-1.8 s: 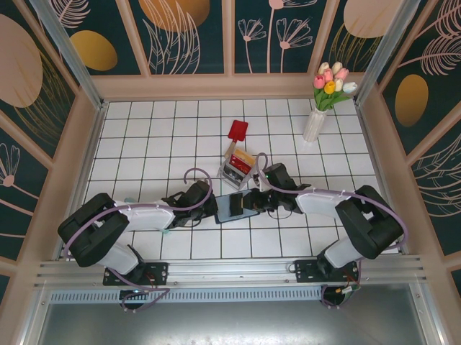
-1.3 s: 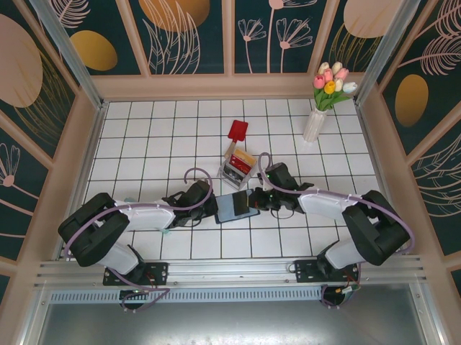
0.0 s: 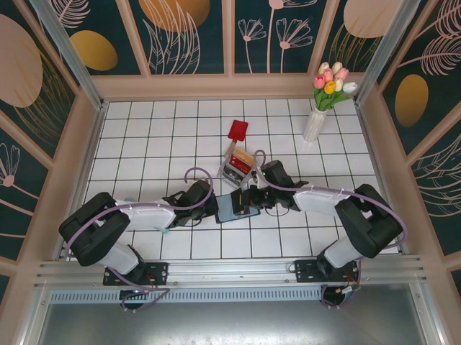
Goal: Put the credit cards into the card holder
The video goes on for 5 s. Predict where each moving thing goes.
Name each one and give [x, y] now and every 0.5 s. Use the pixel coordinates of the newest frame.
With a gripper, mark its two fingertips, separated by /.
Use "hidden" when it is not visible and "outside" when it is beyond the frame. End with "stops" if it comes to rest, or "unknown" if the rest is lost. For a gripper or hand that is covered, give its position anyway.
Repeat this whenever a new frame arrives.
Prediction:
dark grey credit card: [237, 202] [237, 205] [232, 206] [229, 207] stops
robot's left gripper: [215, 205]/[215, 205] [215, 205]/[215, 205] [215, 205]/[215, 205] [215, 205]/[215, 205] [215, 205]/[215, 205] [215, 205]/[215, 205] [215, 205]/[215, 205] [215, 205]/[215, 205] [213, 205]/[215, 205] [222, 188]/[228, 186] [235, 198]/[237, 197]
robot's right gripper: [240, 201]/[242, 202] [243, 208]/[243, 208] [236, 205]/[236, 205] [231, 206]/[232, 207] [236, 204]/[240, 206] [231, 206]/[234, 207] [242, 197]/[248, 197] [247, 201]/[254, 202] [247, 202]/[254, 203] [249, 203]/[257, 204] [249, 207]/[256, 207]

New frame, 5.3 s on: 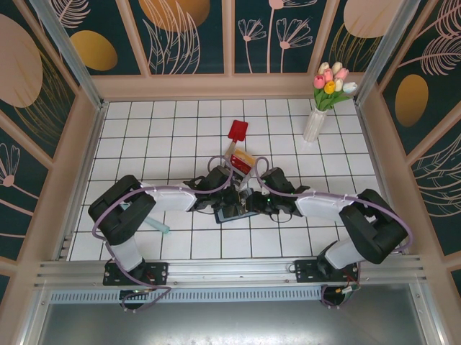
black VIP credit card: [244, 203] [246, 198] [246, 188] [242, 185] [243, 184] [241, 182] [235, 191] [231, 201] [233, 203] [236, 204] [240, 204]
robot's left gripper: [235, 200]/[237, 199] [231, 199]/[235, 198] [229, 189]/[239, 185] [236, 186]/[239, 182] [233, 183]/[235, 180] [235, 182]/[236, 181] [228, 190]/[228, 190] [227, 198]/[228, 198] [229, 199]/[230, 199] [233, 201]/[234, 201] [236, 202]/[237, 202]
robot's right gripper: [248, 206]/[254, 207] [252, 201]/[252, 201] [254, 192]/[254, 192] [248, 189]/[248, 189] [250, 189]/[250, 189] [248, 186]/[248, 186] [257, 194]/[262, 197] [261, 201]/[268, 204] [258, 201]/[264, 203] [257, 201]/[261, 202] [256, 201]/[260, 202]

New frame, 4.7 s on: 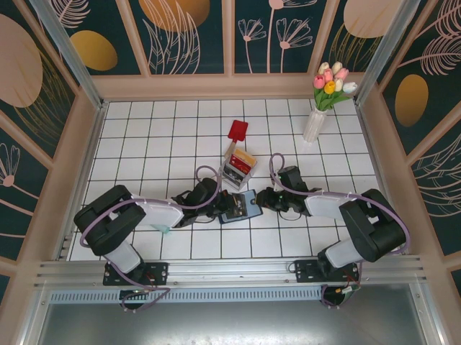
robot's left gripper: [235, 203]/[235, 202] [239, 201]/[239, 201] [240, 202]/[244, 200] [239, 203]/[244, 201] [232, 203]/[240, 201] [223, 204]/[231, 202] [209, 203]/[218, 200] [208, 207]/[217, 203] [206, 206]/[215, 202] [208, 181]/[218, 174] [216, 178]/[225, 170]
robot's right gripper: [256, 201]/[260, 202] [255, 201]/[259, 202] [255, 201]/[259, 202] [254, 203]/[256, 204] [255, 202]/[259, 203] [256, 195]/[259, 196] [236, 205]/[236, 205] [234, 208]/[237, 208] [231, 202]/[237, 202] [259, 144]/[269, 145] [242, 152]/[250, 154]

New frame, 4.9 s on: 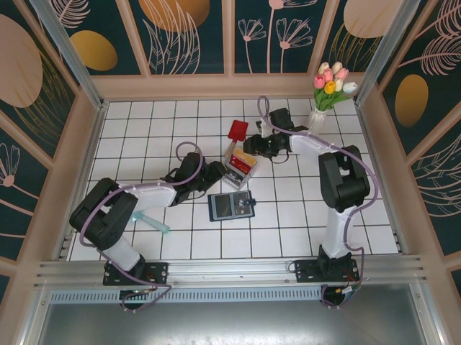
gold credit card: [244, 157] [245, 161] [246, 164] [246, 167] [246, 167] [246, 167] [247, 167] [247, 166] [248, 165] [247, 175] [244, 199]
robot's left gripper: [215, 177]/[224, 169] [219, 178]/[227, 170] [219, 176]/[227, 169] [219, 176]/[227, 169] [219, 176]/[227, 169] [219, 175]/[227, 169] [219, 175]/[227, 169] [219, 175]/[227, 169] [219, 175]/[227, 169] [208, 177]/[219, 170] [200, 203]/[212, 197]
robot's right gripper: [244, 150]/[252, 152] [241, 162]/[249, 165] [245, 159]/[256, 157] [245, 162]/[256, 157] [245, 163]/[256, 158] [246, 162]/[255, 159] [248, 161]/[254, 158] [249, 159]/[251, 158] [248, 157]/[249, 157] [249, 158]/[249, 158] [243, 198]/[244, 198]

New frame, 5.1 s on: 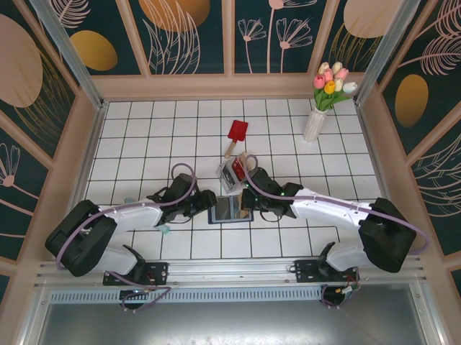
blue card holder: [230, 209] [231, 209] [233, 208] [236, 208] stops
robot's left gripper: [203, 206]/[215, 200] [209, 206]/[220, 201] [214, 206]/[219, 203] [216, 205]/[217, 205] [217, 204]/[217, 203] [217, 202]/[217, 202] stops
robot's right gripper: [246, 199]/[246, 199] [239, 202]/[239, 202] [234, 202]/[236, 202] [238, 201]/[239, 201] [238, 202]/[242, 202] [243, 196]/[243, 196] [229, 195]/[229, 195] [226, 196]/[226, 196] [227, 195]/[228, 195] [233, 194]/[233, 194] [224, 197]/[224, 197]

